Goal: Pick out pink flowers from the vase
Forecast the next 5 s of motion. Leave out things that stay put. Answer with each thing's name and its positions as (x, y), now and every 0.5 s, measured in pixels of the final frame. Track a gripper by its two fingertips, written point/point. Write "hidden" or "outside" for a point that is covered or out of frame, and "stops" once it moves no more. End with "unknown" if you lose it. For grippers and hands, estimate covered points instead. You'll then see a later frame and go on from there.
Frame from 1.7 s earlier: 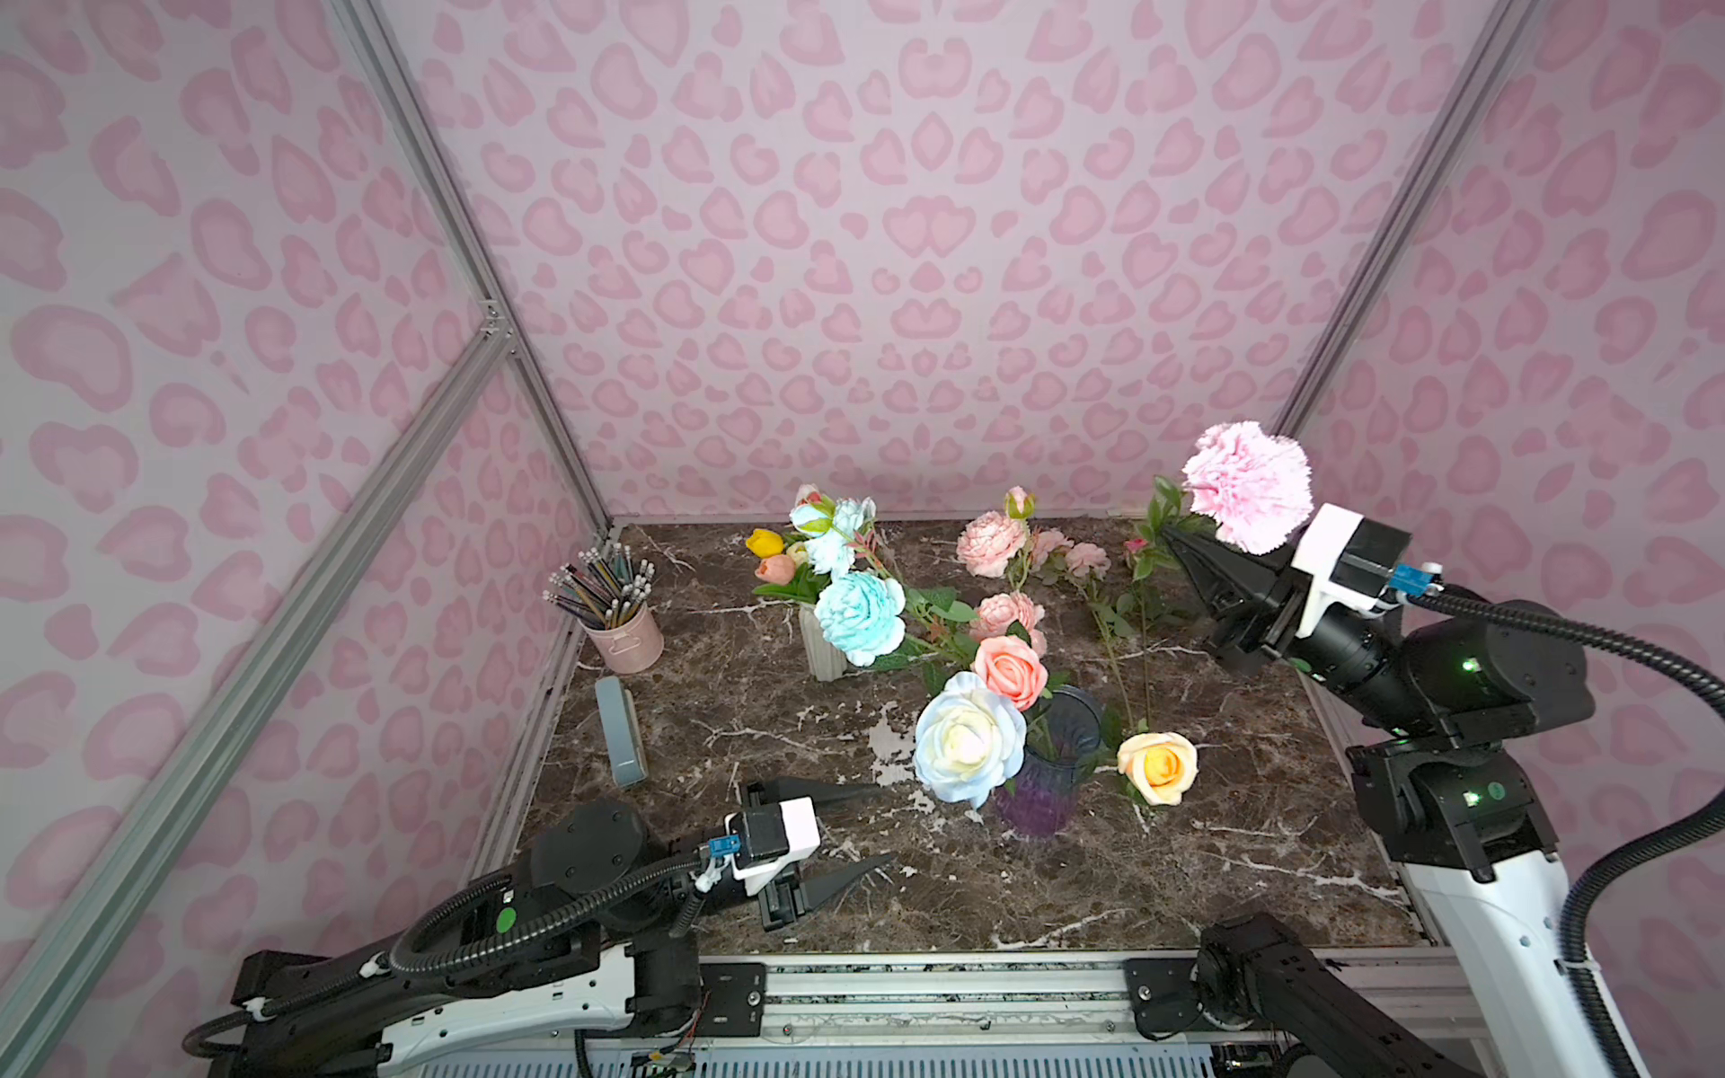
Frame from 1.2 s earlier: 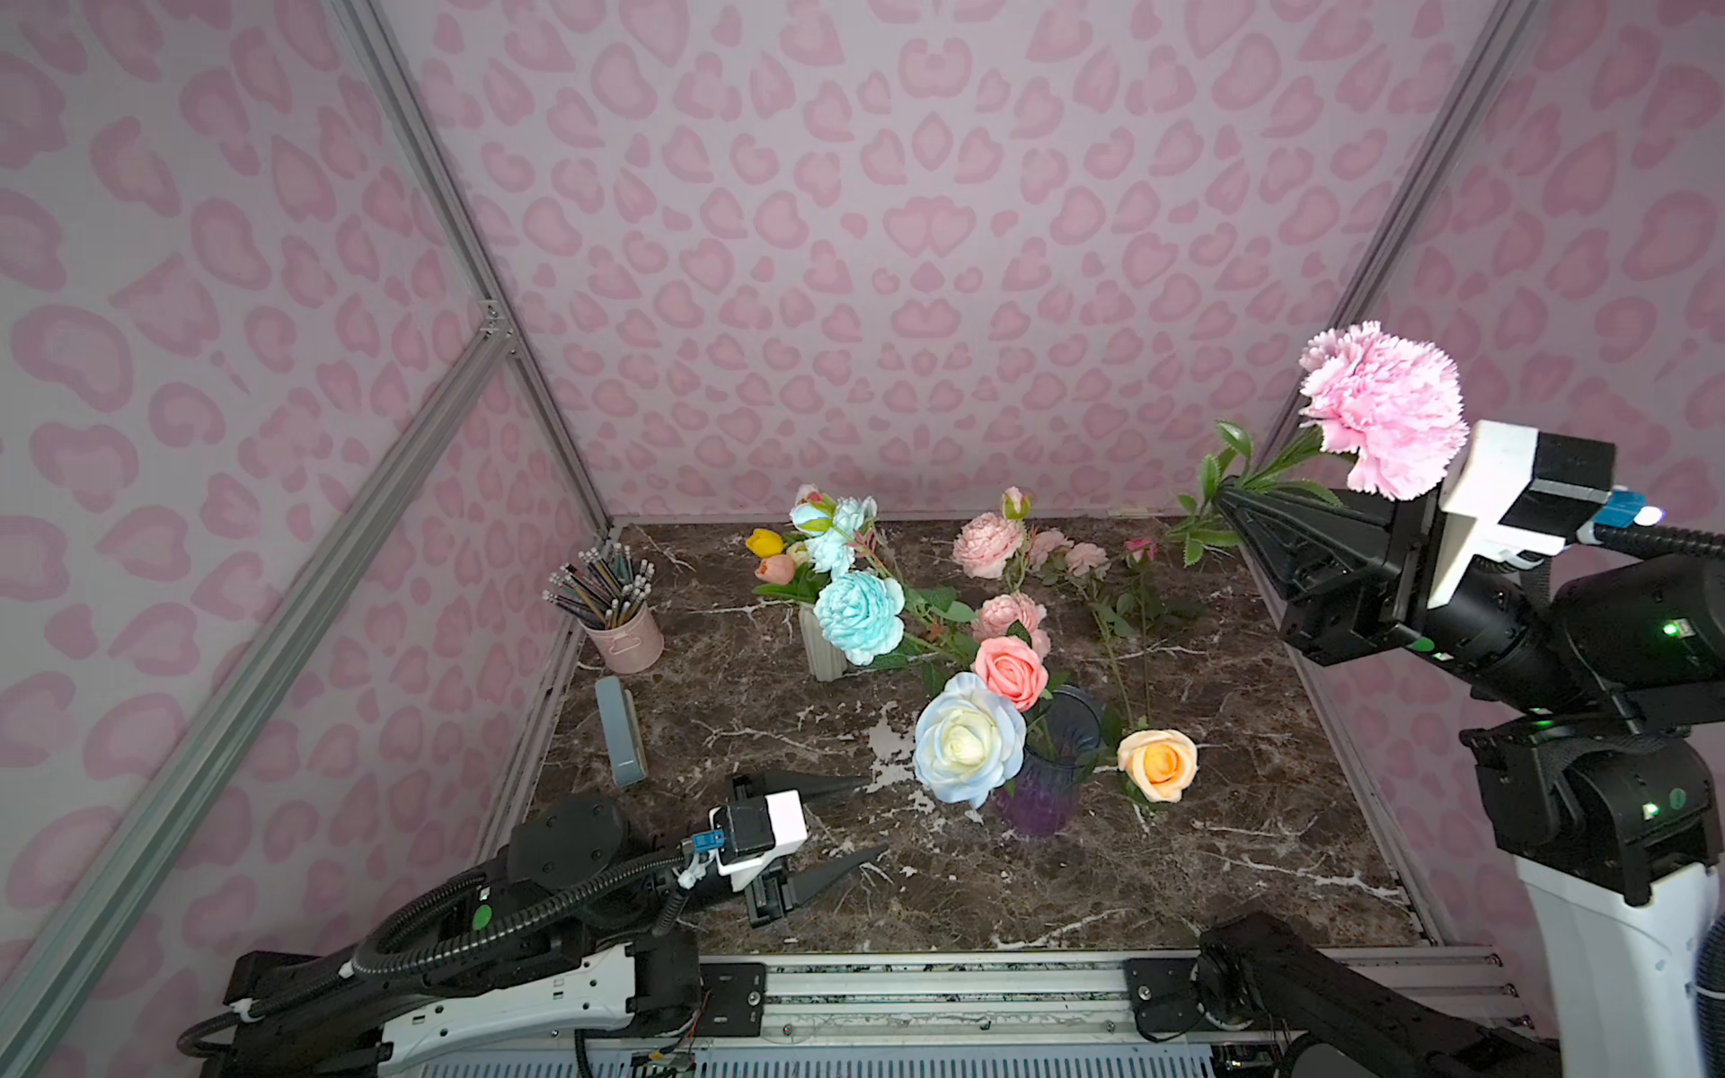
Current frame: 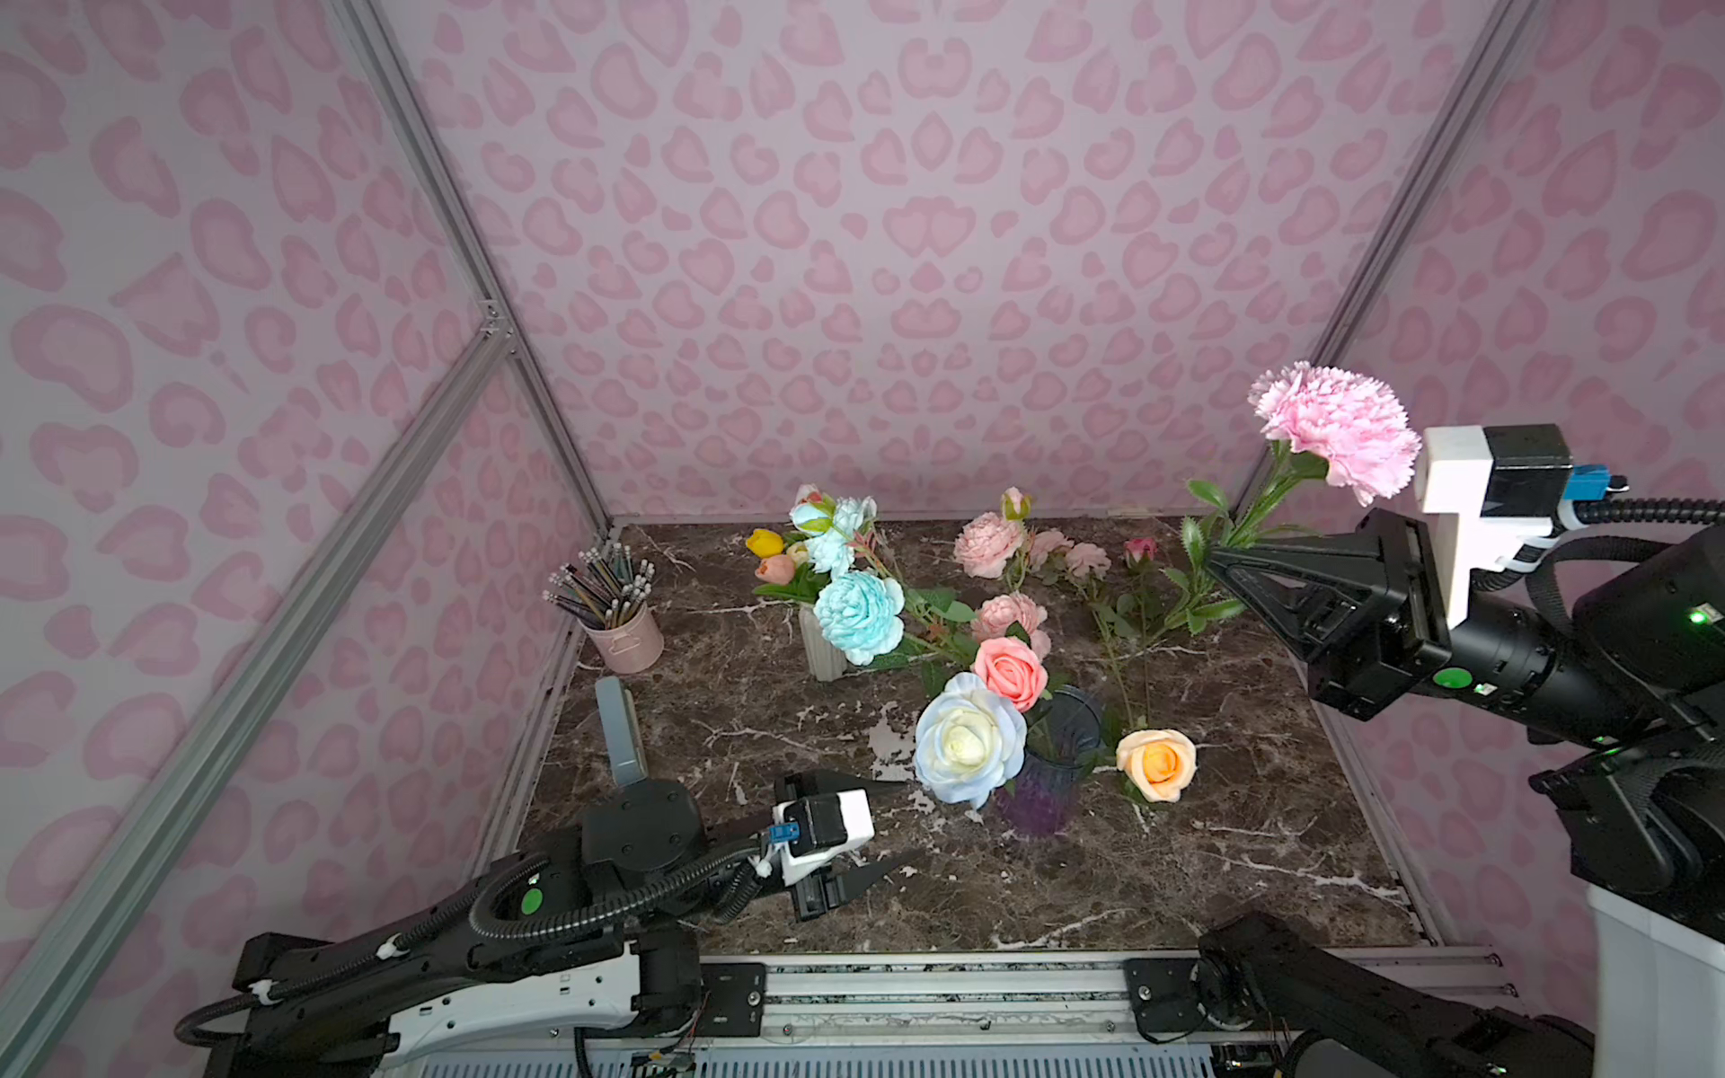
pink carnation: (1297, 477) (1128, 565) (993, 669) (969, 738) (939, 794) (836, 808) (822, 814) (841, 776) (1001, 572) (1152, 427) (1294, 350)
robot's left gripper: (907, 788)/(922, 849) (931, 792)/(946, 867) (943, 796)/(958, 875) (944, 847)/(946, 869) (943, 864)/(943, 867) (913, 865)/(913, 868) (909, 872)/(909, 875) (910, 876)/(910, 879) (908, 839)/(911, 907) (913, 835)/(918, 902) (924, 837)/(929, 903)
robot's right gripper: (1201, 572)/(1201, 571) (1122, 624)/(1122, 623) (970, 778)/(970, 777) (945, 823)/(945, 822) (934, 873)/(941, 820) (930, 952)/(939, 854) (881, 921)/(887, 859) (872, 878)/(872, 877) (918, 771)/(918, 769) (1140, 543)/(1140, 542) (1195, 514)/(1196, 514)

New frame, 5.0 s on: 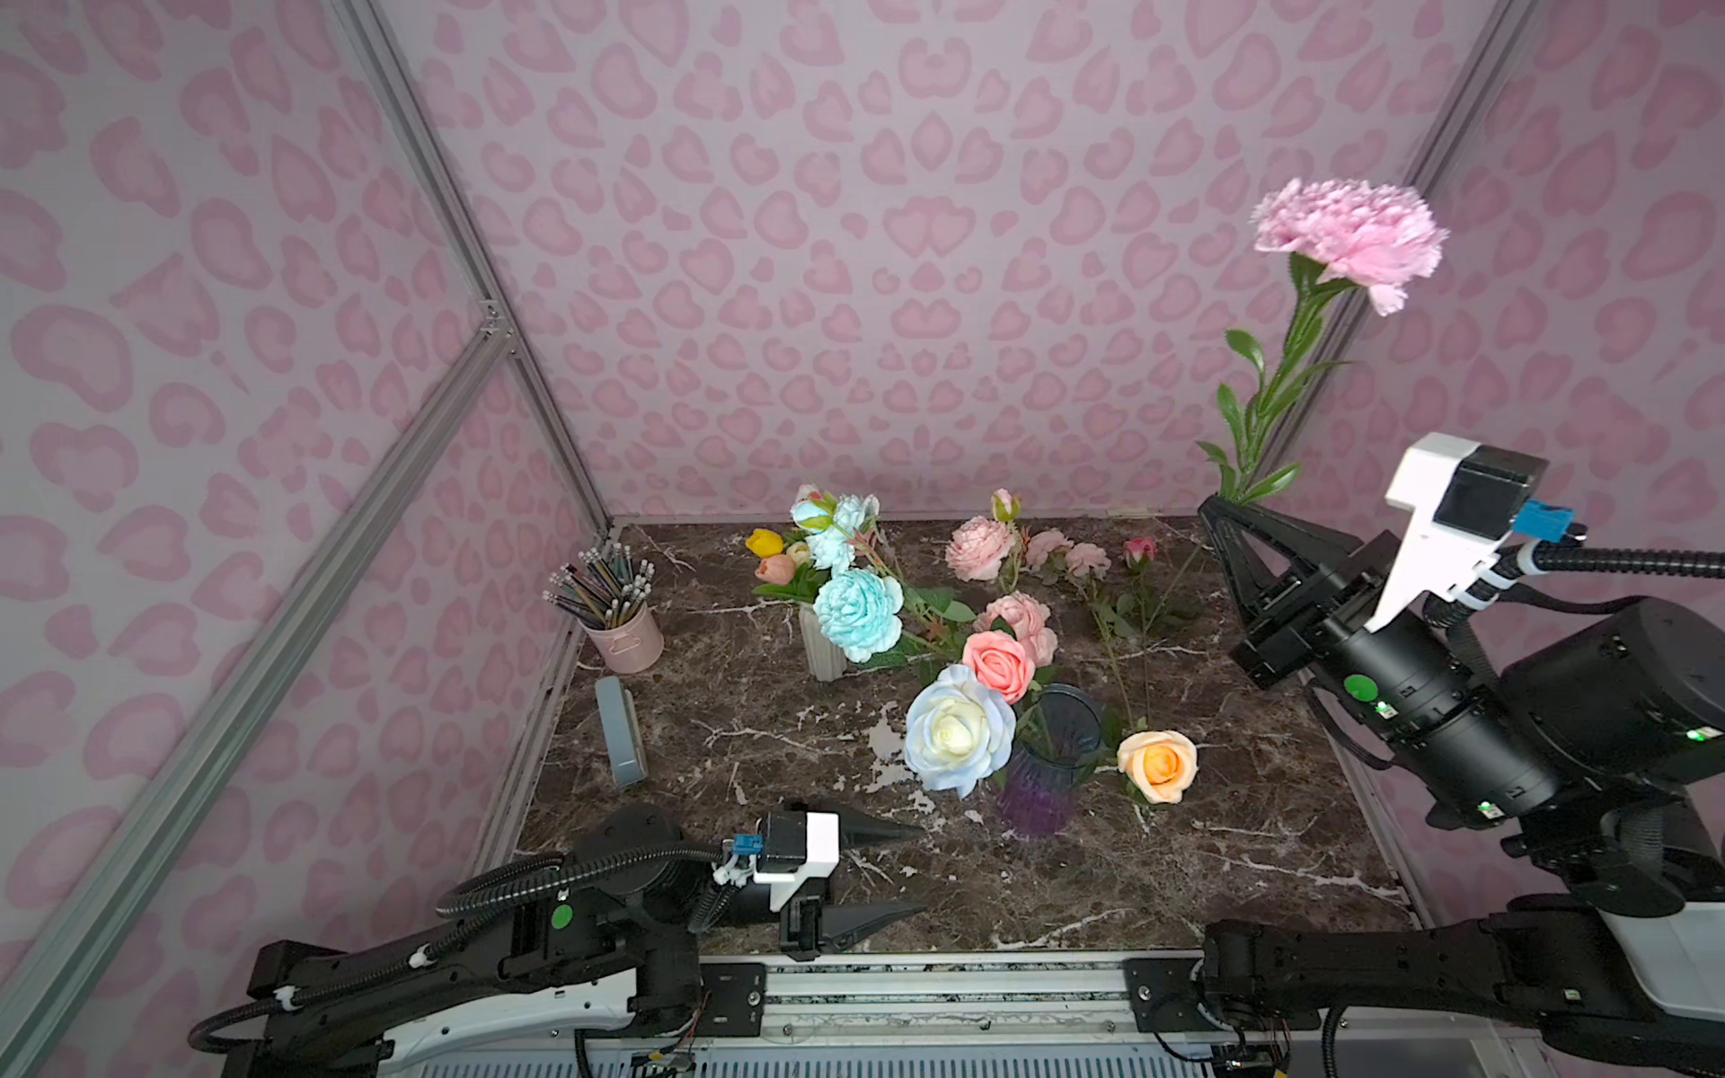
pink carnation: (1294, 350) (1169, 434) (1146, 523) (1127, 585) (1121, 598) (1124, 598) (1124, 598) (1124, 598) (1124, 598) (1124, 598) hidden
pale pink peony spray: (1005, 596) (1005, 596) (1005, 596) (1005, 596) (1005, 596) (1005, 596) (1005, 596) (1005, 596) (1002, 599) (998, 608) (1058, 577)
peach-yellow rose: (1148, 765) (1151, 765) (1151, 765) (1151, 765) (1151, 765) (1151, 765) (1151, 765) (1151, 765) (1150, 764) (1150, 753) (1162, 718)
robot's left gripper: (924, 837)/(929, 903) (929, 840)/(934, 905) (920, 850)/(925, 913) (906, 837)/(913, 901) (937, 831)/(948, 889) (922, 792)/(942, 822) (929, 802)/(944, 838) (939, 820)/(950, 859) stops
robot's right gripper: (1195, 514)/(1196, 514) (1182, 518)/(1183, 519) (1144, 655)/(1145, 655) (1130, 634)/(1130, 635) (1117, 640)/(1137, 643) (1098, 595)/(1114, 593) (1048, 647)/(1060, 615) (1041, 702)/(1049, 662) (1031, 711)/(1036, 684) (1031, 704)/(1031, 703) (1062, 680)/(1062, 680)

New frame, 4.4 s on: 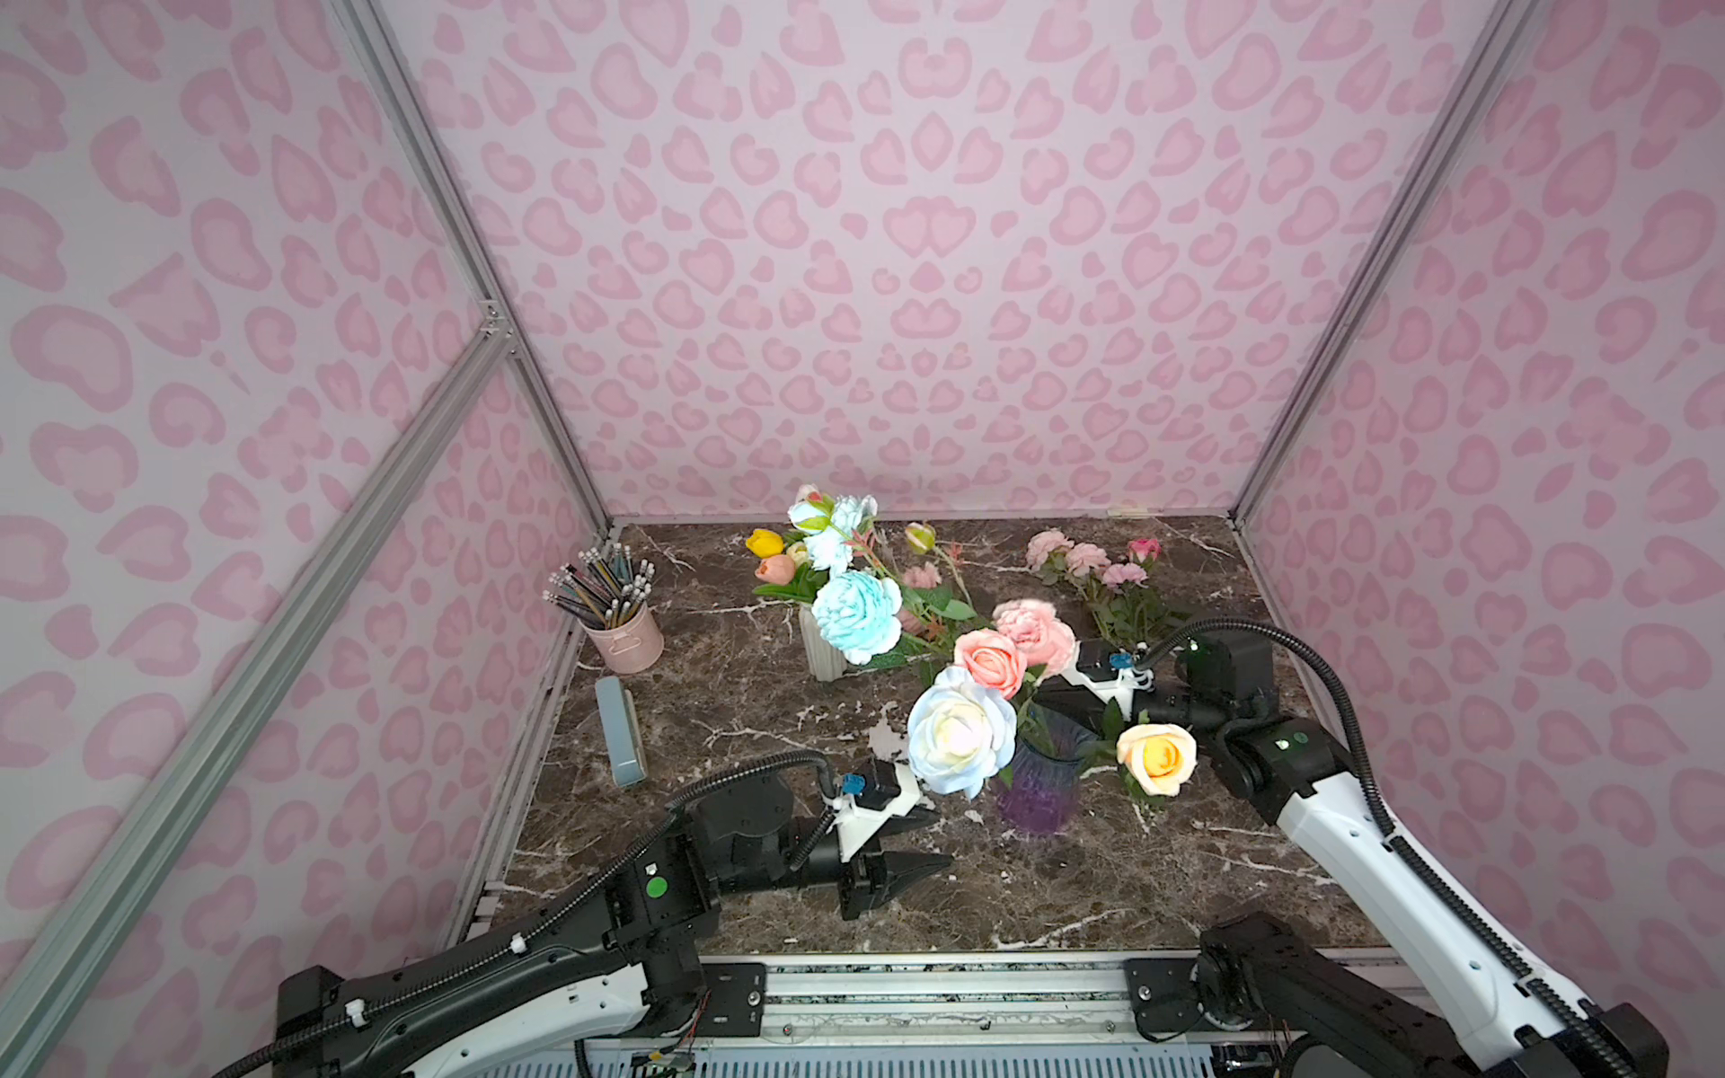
pale pink peony spray: (987, 614) (1046, 584) (1104, 536) (1243, 425) (1372, 357) (1323, 464) (1303, 583) (1364, 658) (1395, 675) (1408, 646) (1425, 603)
coral pink rose: (997, 676) (1009, 690) (1012, 697) (1011, 698) (1011, 698) (1019, 700) (1032, 707) (1046, 718) stops
peach-yellow rose: (1148, 760) (1160, 725) (1142, 745) (1130, 762) (1132, 757) (1137, 757) (1151, 752) (1168, 744) (1177, 741) stops
white-blue rose: (962, 733) (981, 750) (986, 759) (984, 760) (984, 760) (1018, 763) (1060, 769) (1092, 774) (1106, 778) stops
robot's left gripper: (939, 819)/(950, 858) (939, 818)/(950, 858) (938, 815)/(950, 856) (929, 797)/(941, 840) (921, 778)/(935, 827) (977, 825)/(987, 889) (1047, 842)/(1060, 923) (1071, 844)/(1083, 912) (1089, 869)/(1095, 909) (1084, 882)/(1084, 886) (1101, 858)/(1102, 862)
robot's right gripper: (1030, 702)/(1030, 700) (1054, 690)/(1054, 690) (1085, 639)/(1085, 638) (1145, 555)/(1146, 555) (1270, 476)/(1271, 476) (1216, 629)/(1216, 629) (1195, 778)/(1195, 778) (1218, 820)/(1218, 820) (1224, 816)/(1224, 816) (1211, 805)/(1212, 765) (1211, 803)/(1209, 755)

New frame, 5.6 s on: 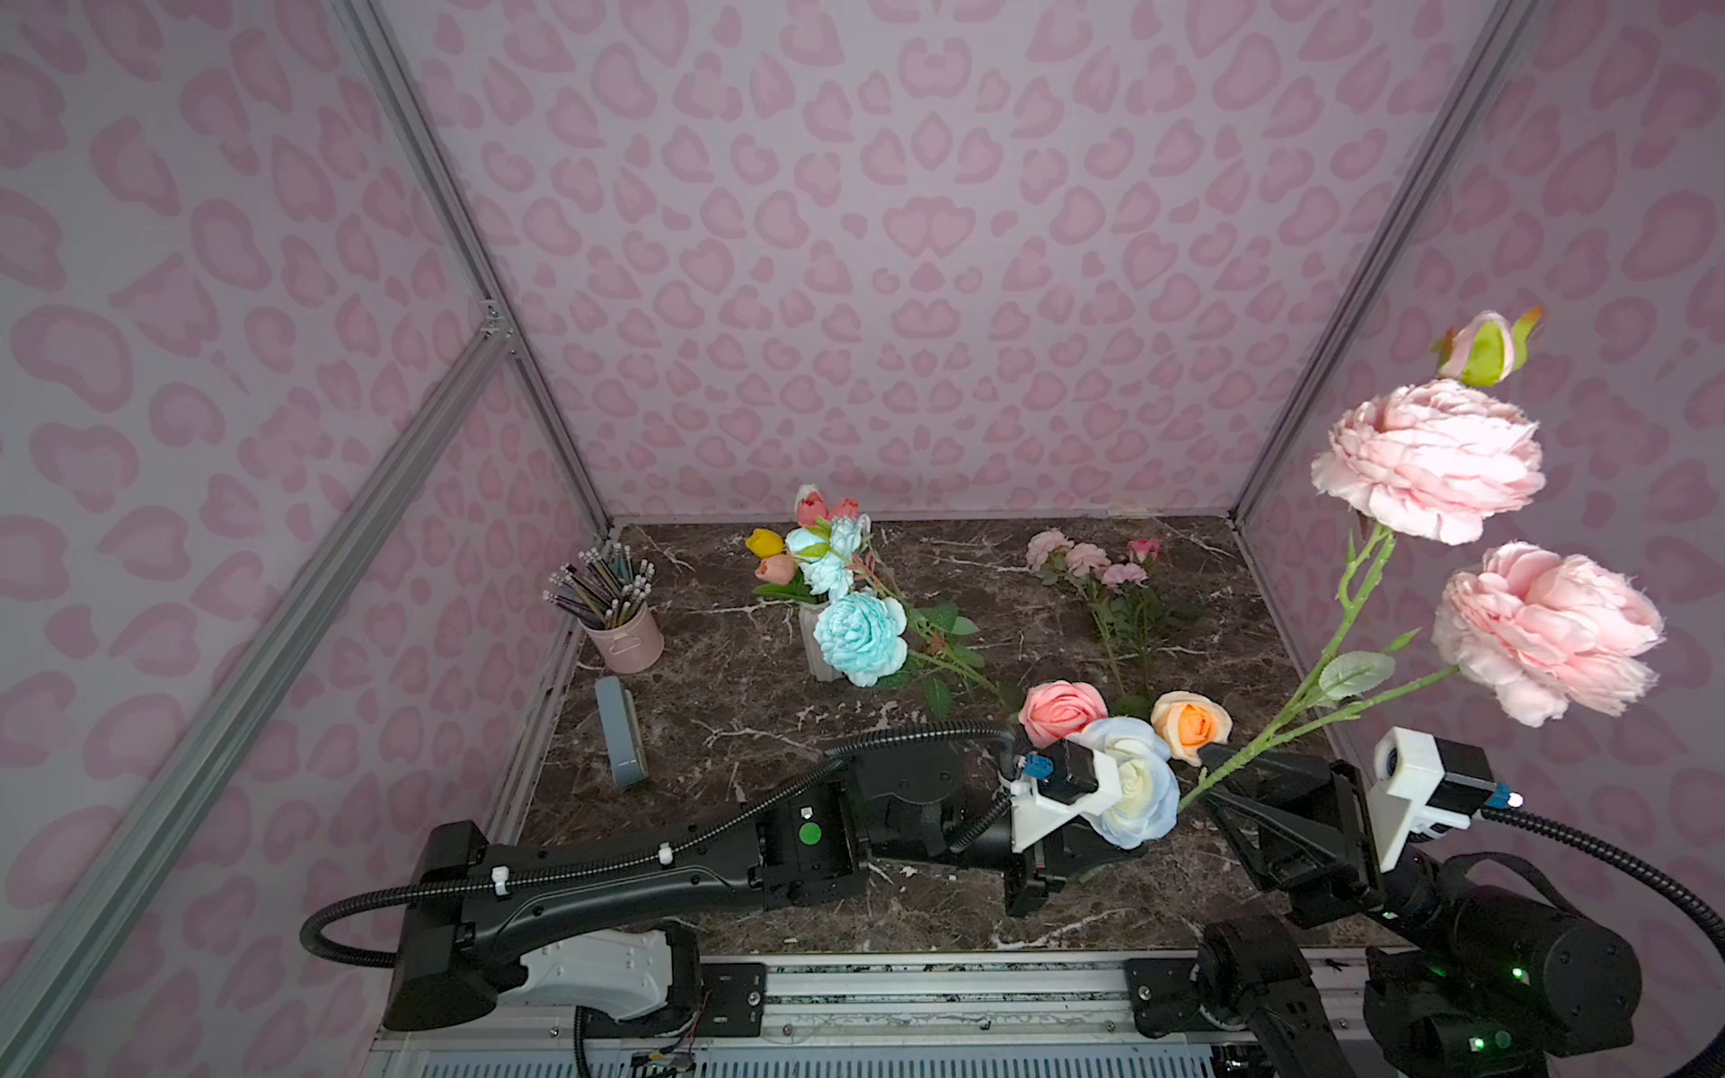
pale pink peony spray: (1445, 552) (1472, 544) (1509, 512) (1555, 454) (1462, 319) (1208, 309) (1157, 464) (1123, 567) (1113, 590) stops
white-blue rose: (1118, 779) (1124, 775) (1121, 779) (1070, 798) stops
robot's left gripper: (1142, 848)/(1143, 852) (1157, 844)/(1158, 848) (1138, 819)/(1148, 879) (1051, 822)/(1062, 889) (1004, 824)/(1016, 890) (966, 819)/(980, 883) (942, 821)/(956, 885) (940, 826)/(953, 888) (941, 825)/(954, 887) (930, 809)/(949, 867) (971, 800)/(989, 852)
robot's right gripper: (1198, 806)/(1195, 765) (1197, 801)/(1195, 781) (1205, 776)/(1205, 774) (1243, 724)/(1243, 722) (1213, 571)/(1213, 570) (1138, 491)/(1139, 491) (1134, 621)/(1136, 621) (1126, 659)/(1128, 660) (1112, 671)/(1124, 672) (1125, 622)/(1139, 624) (1187, 647)/(1197, 648)

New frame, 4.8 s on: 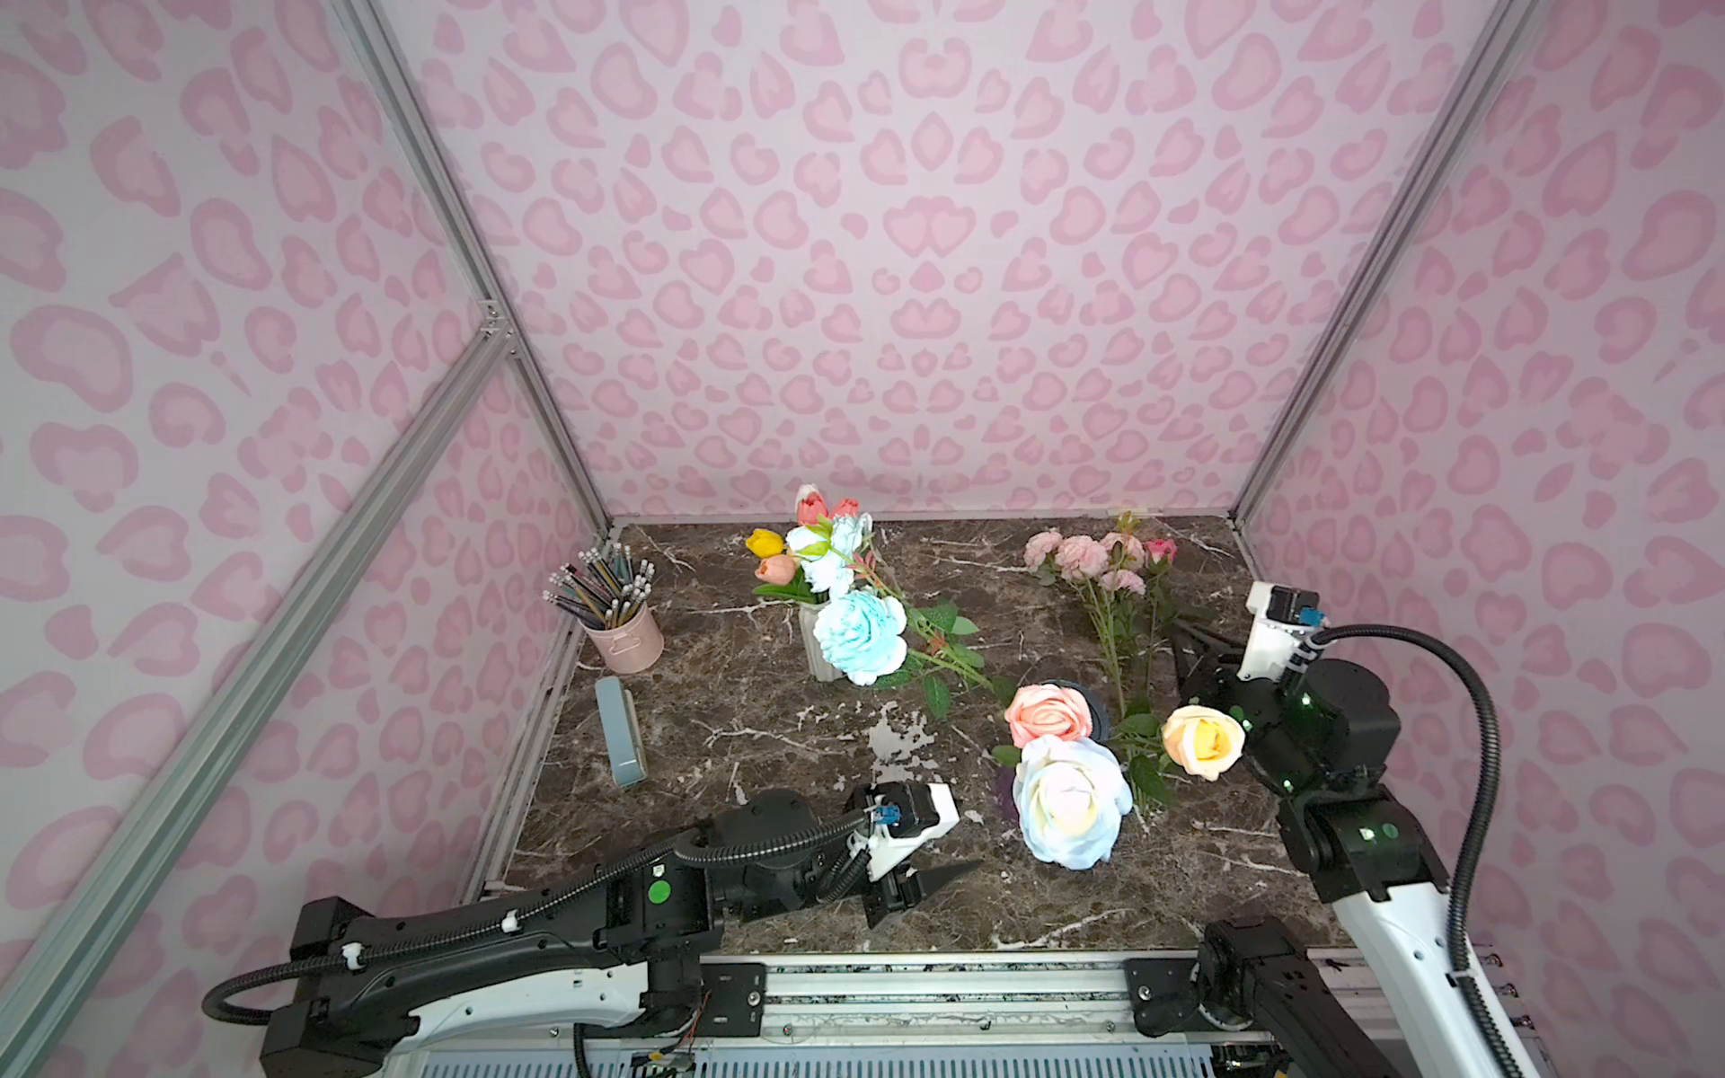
coral pink rose: (1048, 725) (1048, 725) (1048, 725) (1048, 725) (1050, 717) (1059, 679) (1067, 641) (1065, 636) (1076, 631) (1070, 658) (1070, 644)
white-blue rose: (1070, 800) (1070, 800) (1070, 800) (1070, 800) (1067, 790) (1052, 739) (1038, 687) (1013, 663) (1005, 636) (970, 644) (964, 631)
robot's left gripper: (960, 806)/(979, 861) (964, 783)/(986, 832) (1008, 786)/(1024, 823) (989, 770)/(1006, 806) (1064, 807)/(1075, 840) (1055, 742)/(1082, 784) (1054, 719)/(1084, 759) (1041, 706)/(1072, 740) (1048, 692)/(1072, 714) (1058, 700)/(1061, 703) (1074, 674)/(1076, 677)
robot's right gripper: (1159, 629)/(1175, 630) (1178, 693)/(1182, 692) (1162, 716)/(1162, 716) (1141, 762)/(1142, 762) (1146, 757)/(1146, 757) (1151, 751)/(1151, 751) (1153, 754)/(1153, 754) (1151, 756)/(1151, 756) (1152, 756)/(1152, 756) (1152, 756)/(1152, 756) (1175, 739)/(1175, 739)

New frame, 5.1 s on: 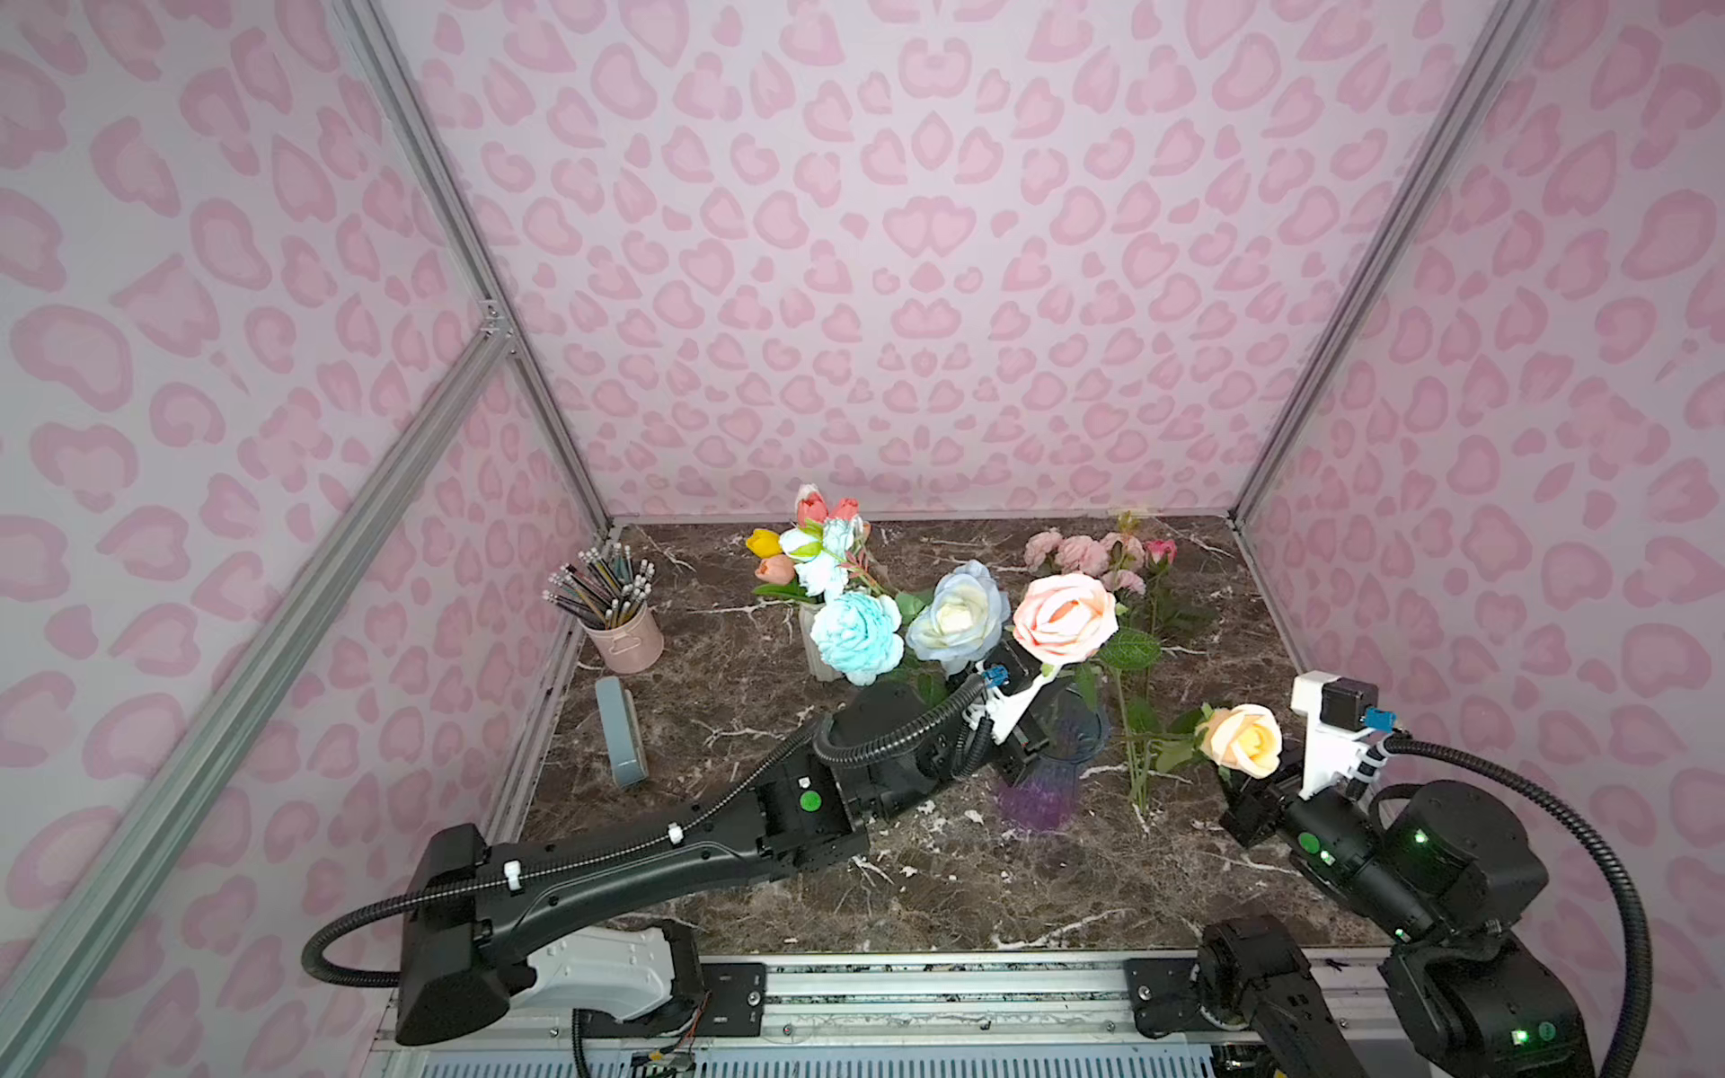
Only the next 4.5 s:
coral pink rose: (1070, 641) (1076, 613) (1080, 588) (1085, 561) (1086, 534) (1059, 535) (1041, 538) (1182, 429) (1318, 343) (1243, 464)
peach-yellow rose: (1216, 744) (1177, 699) (1147, 658) (1133, 631) (1113, 601) stops
robot's left gripper: (1074, 666)/(1076, 669) (1072, 630)/(1075, 634) (1066, 627)/(1069, 631) (1067, 574)/(1070, 578) (1083, 561)/(1086, 566) (1079, 576)/(1082, 581) (1074, 581)/(1077, 586) (1015, 549)/(1061, 624) (814, 509)/(883, 575) (687, 565)/(759, 599)
robot's right gripper: (1185, 728)/(1185, 728) (1206, 627)/(1231, 613) (1222, 628)/(1246, 608) (1203, 625)/(1222, 591) (1086, 653)/(1099, 599) (1017, 643)/(1025, 621) (1025, 630)/(1026, 629) (1093, 614)/(1093, 613) (1181, 551)/(1182, 551) (1177, 613)/(1177, 613)

